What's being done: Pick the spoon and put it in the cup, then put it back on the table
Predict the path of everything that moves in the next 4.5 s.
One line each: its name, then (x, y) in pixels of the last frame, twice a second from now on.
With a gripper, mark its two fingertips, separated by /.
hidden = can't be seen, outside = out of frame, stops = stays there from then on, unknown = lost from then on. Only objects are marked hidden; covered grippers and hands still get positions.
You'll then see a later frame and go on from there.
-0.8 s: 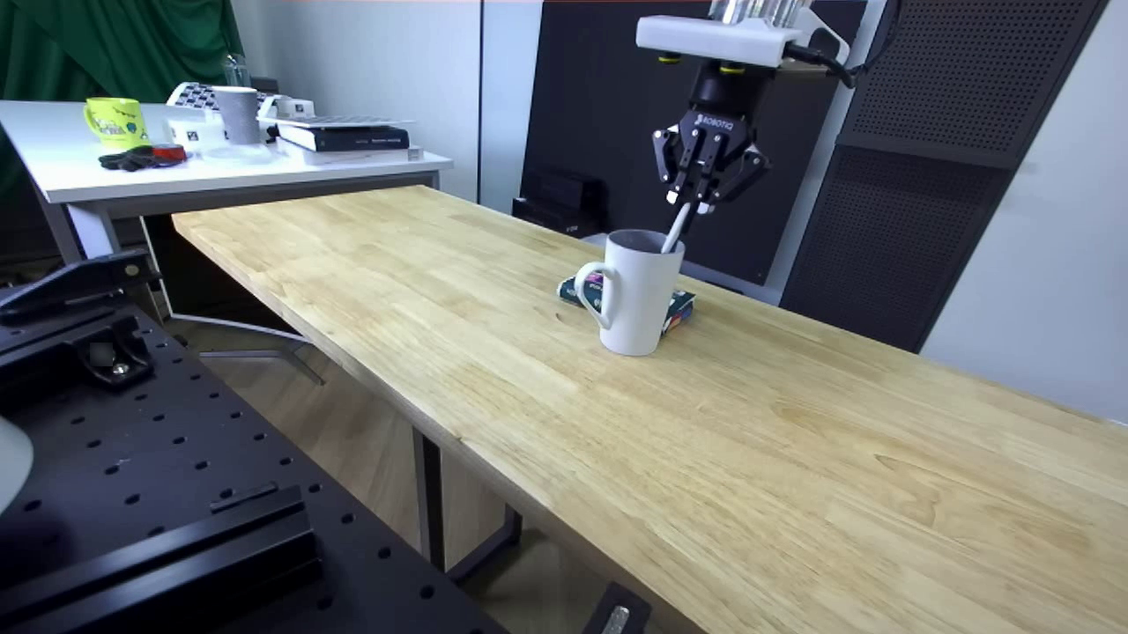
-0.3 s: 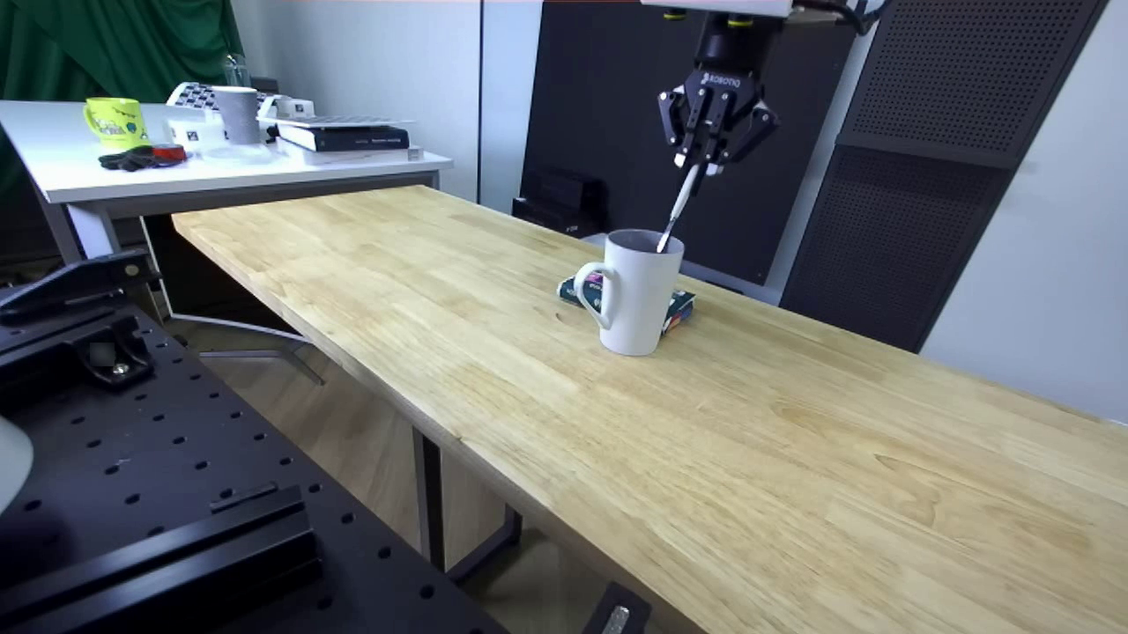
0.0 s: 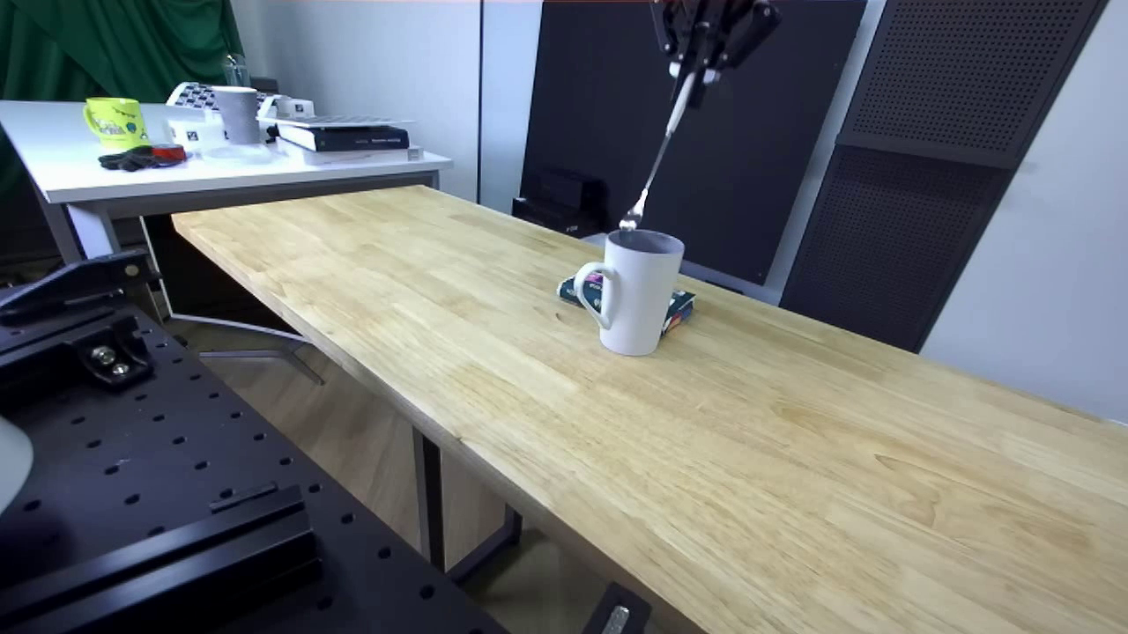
white-handled metal spoon: (661, 151) (625, 18) (567, 99) (529, 191) (524, 230) (528, 248) (532, 266) (537, 282) stops
black robot gripper: (677, 74)/(707, 81) outside (589, 30)/(612, 37) (550, 136)/(571, 147) (543, 179)/(564, 190) (547, 204)/(566, 213) (550, 229)/(567, 236) (554, 251)/(577, 259) (551, 220)/(594, 232) (552, 164)/(612, 181)

